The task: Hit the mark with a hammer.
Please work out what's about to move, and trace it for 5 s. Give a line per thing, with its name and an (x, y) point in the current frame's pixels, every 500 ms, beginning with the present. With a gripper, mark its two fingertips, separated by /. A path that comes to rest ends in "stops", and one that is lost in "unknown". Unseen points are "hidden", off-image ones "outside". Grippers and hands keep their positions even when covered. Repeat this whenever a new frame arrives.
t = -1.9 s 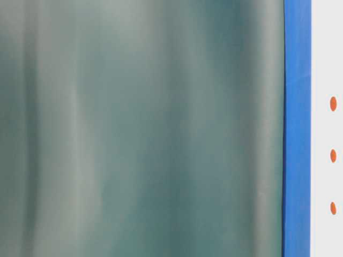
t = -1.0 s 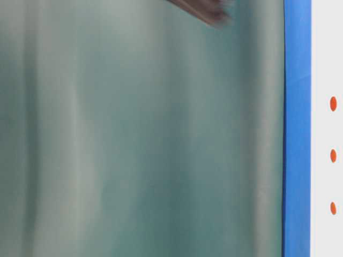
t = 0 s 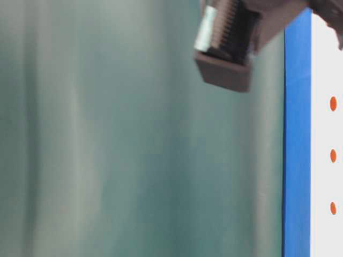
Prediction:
wooden mallet: hidden hidden hidden hidden hidden (265, 155) (232, 152) (204, 150) (187, 152) (174, 153) (172, 153)
robot's right gripper: outside outside outside outside (305, 144)/(303, 144) (256, 121)/(256, 119) (241, 123)/(239, 123) (198, 128)/(192, 129) (174, 134)/(166, 134) (171, 134)/(164, 135) (170, 135)/(163, 135)

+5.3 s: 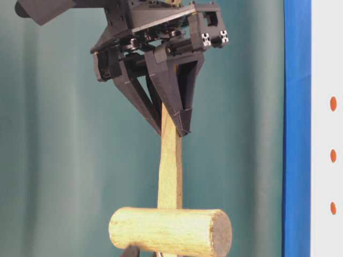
wooden mallet: (171, 153) (172, 153) (174, 153) (179, 153) (201, 153) (206, 154) (203, 156) (202, 156) (208, 155) (216, 154) (221, 151)
robot's left gripper: outside (139, 222)/(97, 230) (142, 225)/(118, 228) (145, 224)/(121, 227) (150, 225)/(138, 229) (148, 225)/(145, 231) (139, 229)/(136, 237) (139, 230)/(136, 238) (140, 229)/(135, 239) (146, 245)/outside outside
robot's right gripper: (170, 135)/(162, 135) (169, 135)/(162, 135) (170, 135)/(163, 135) (181, 135)/(164, 134) (198, 130)/(168, 130) (193, 132)/(180, 129) (229, 143)/(210, 135) (221, 138)/(220, 137) (222, 138)/(220, 137) (226, 135)/(225, 134) (238, 129)/(237, 129)

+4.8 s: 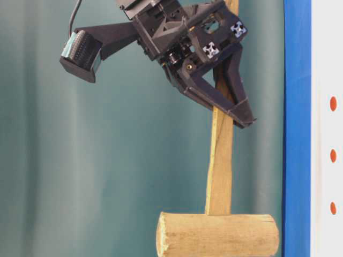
wooden mallet: (221, 153) (221, 148) (223, 144) (236, 137) (280, 121) (281, 102) (281, 84) (251, 67) (234, 48) (261, 37) (284, 33)
robot's right gripper: (235, 130)/(234, 130) (238, 129)/(237, 128) (234, 125)/(233, 124) (253, 119)/(252, 118) (285, 105)/(284, 104) (231, 66)/(231, 65) (276, 63)/(275, 62) (286, 54)/(285, 54) (245, 16)/(245, 16) (289, 7)/(288, 8) (306, 4)/(305, 4)

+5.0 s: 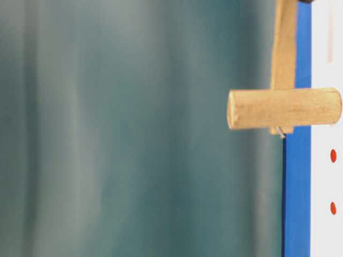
wooden mallet: (285, 33) (233, 36) (234, 85) (233, 135) (230, 147) (231, 147) (231, 147) (232, 146) (233, 146) (252, 156) (286, 175)
robot's left gripper: outside outside outside outside outside outside (176, 229)/(177, 238) (183, 225)/(184, 231) (183, 225)/(185, 231) (184, 226)/(186, 232) (199, 237)/(195, 241)
robot's right gripper: (308, 4)/(306, 4) (255, 7)/(254, 7) (253, 45)/(253, 46) (245, 120)/(244, 119) (244, 128)/(243, 127) (243, 128)/(242, 127) (244, 128)/(243, 127) (244, 128)/(243, 127) (244, 128)/(244, 127) (245, 133)/(241, 124) (240, 137)/(234, 124)

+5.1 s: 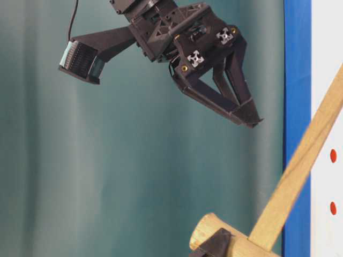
wooden mallet: (294, 179) (269, 166) (260, 168) (254, 169) (254, 167) (257, 164) (261, 131) (279, 110) (317, 118) (342, 123) hidden
robot's left gripper: (209, 243)/(199, 244) (220, 256)/(190, 245) outside/(184, 247) outside/(177, 250) outside/(175, 252) outside/(156, 252) outside outside outside outside outside
robot's right gripper: (240, 137)/(234, 124) (242, 137)/(235, 126) (260, 148)/(246, 136) (263, 151)/(260, 149) (265, 152)/(262, 151) (266, 151)/(263, 149) (260, 85)/(258, 85) (257, 69)/(255, 70) (289, 79)/(287, 80) outside outside

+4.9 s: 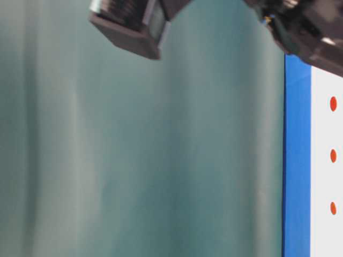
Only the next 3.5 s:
robot's right gripper: outside outside outside outside outside (220, 87)/(220, 92) (174, 41)/(182, 49) outside

